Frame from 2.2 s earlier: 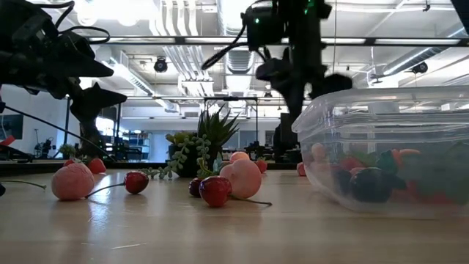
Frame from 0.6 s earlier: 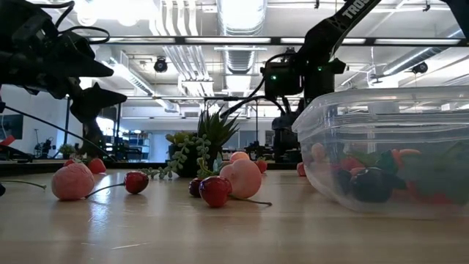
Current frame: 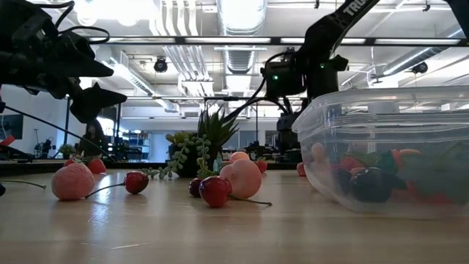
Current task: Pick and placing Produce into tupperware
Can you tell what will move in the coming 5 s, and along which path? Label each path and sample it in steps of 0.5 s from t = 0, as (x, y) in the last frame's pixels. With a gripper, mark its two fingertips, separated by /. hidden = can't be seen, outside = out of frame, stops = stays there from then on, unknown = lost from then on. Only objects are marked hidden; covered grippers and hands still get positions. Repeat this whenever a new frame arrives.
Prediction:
pink lychee: hidden hidden (364, 51) (359, 159) (346, 168) stops
robot's right gripper: (324, 176)/(332, 177) (317, 133)/(325, 136) (344, 30)/(356, 46) (334, 99)/(356, 114) (309, 110)/(333, 111) (306, 145)/(328, 147) (305, 157)/(328, 160) (307, 162)/(329, 166) (304, 165)/(325, 170) (308, 168)/(327, 172) (307, 168)/(322, 171)

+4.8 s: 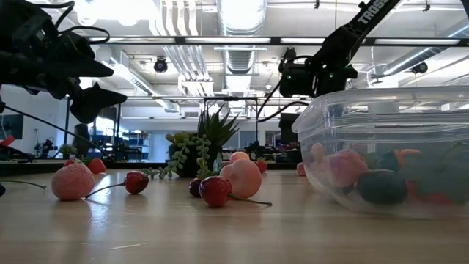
red strawberry: (304, 169) (302, 156) (305, 89) (336, 66) (398, 164) stops
small pink peach: hidden (295, 169) (295, 169) (295, 169) (295, 169) (295, 169) (295, 169) (295, 169) (295, 169) (293, 163) (289, 147)
robot's right gripper: (309, 168)/(323, 171) (298, 160)/(311, 164) (297, 102)/(312, 105) (317, 46)/(344, 55) (345, 95)/(387, 107) (287, 79)/(314, 83) (292, 126)/(311, 124) (292, 162)/(305, 159) (287, 171)/(300, 169) (290, 171)/(298, 169) (287, 148)/(293, 148)

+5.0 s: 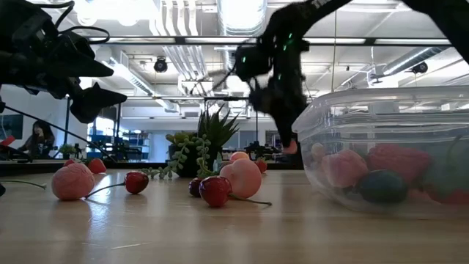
small pink peach: (289, 147) (328, 45) (347, 82) hidden hidden hidden hidden hidden hidden hidden hidden
red strawberry: (260, 166) (260, 166) (260, 166) (260, 166) (260, 166) (260, 166) (260, 166) (260, 166) (259, 166) (257, 143) (288, 45)
robot's left gripper: (125, 100)/(113, 77) (125, 100)/(113, 77) (125, 100)/(113, 77) (125, 100)/(113, 77) (125, 101)/(114, 78) (129, 104)/(125, 85) stops
robot's right gripper: (287, 148)/(293, 148) (336, 18)/(343, 31) (332, 94)/(347, 101) (280, 82)/(308, 90) (262, 122)/(281, 127) (248, 155)/(264, 159) (252, 159)/(268, 160) (252, 163)/(267, 165) (255, 166)/(266, 167) (249, 153)/(258, 155) (279, 39)/(291, 47)

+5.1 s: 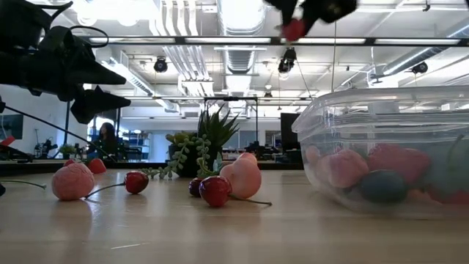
red strawberry: (398, 164) (398, 164) (397, 168) (394, 175) stops
red strawberry: (293, 30) (412, 58) hidden hidden hidden hidden hidden hidden hidden hidden hidden
orange peach: (248, 162) (248, 162) (248, 162) (248, 162) (248, 162) (248, 162) (251, 162) (252, 159) (251, 154) (250, 149) (245, 159)
robot's right gripper: (287, 29)/(300, 38) (395, 53)/(426, 58) (351, 53)/(407, 62) (251, 95)/(275, 102) (236, 137)/(258, 145) (241, 154)/(264, 156) (240, 156)/(262, 159) (243, 164)/(261, 165) (240, 163)/(258, 165) (240, 151)/(257, 154) (255, 81)/(271, 85)

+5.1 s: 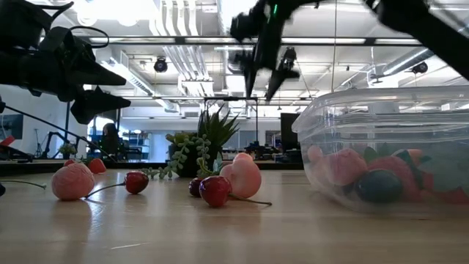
orange peach: (243, 162) (243, 162) (244, 162) (245, 162) (246, 162) (246, 162) (248, 142) (260, 66) (312, 14) (379, 19) (407, 98)
robot's left gripper: (129, 104)/(125, 86) (129, 105)/(125, 86) (130, 110)/(128, 93) stops
robot's right gripper: (250, 96)/(267, 100) (236, 158)/(262, 161) (231, 159)/(256, 163) (233, 160)/(255, 164) (234, 165)/(256, 168) (236, 165)/(254, 168) (232, 150)/(249, 154) (246, 75)/(265, 84) outside (363, 29)/(414, 30) (373, 121)/(424, 122)

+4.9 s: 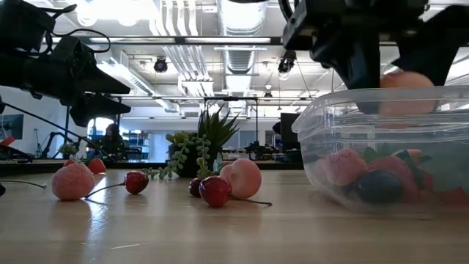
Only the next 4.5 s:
pink lychee: (346, 168) (346, 168) (346, 168) (346, 168) (346, 168) (346, 168) (346, 168) (346, 168) (352, 169) (356, 169)
red strawberry: (394, 177) (394, 177) (394, 177) (394, 177) (394, 177) (394, 177) (394, 177) (394, 177) (399, 177) (404, 177)
orange peach: (407, 97) (403, 104) (370, 143) (370, 143) (370, 143) (370, 143) (370, 143) (370, 143) (378, 145) (383, 147)
clear plastic tupperware: (396, 150) (396, 150) (396, 150) (396, 150) (396, 150) (396, 150) (396, 150) (396, 150) (402, 150) (406, 150)
robot's right gripper: (371, 117)/(421, 116) (374, 102)/(429, 109) (359, 85)/(418, 99) (238, 64)/(280, 100) (228, 57)/(255, 77) (267, 104)/(275, 112) (259, 135)/(260, 143) (252, 151)/(253, 157) (247, 170)/(251, 172) (240, 194)/(249, 194)

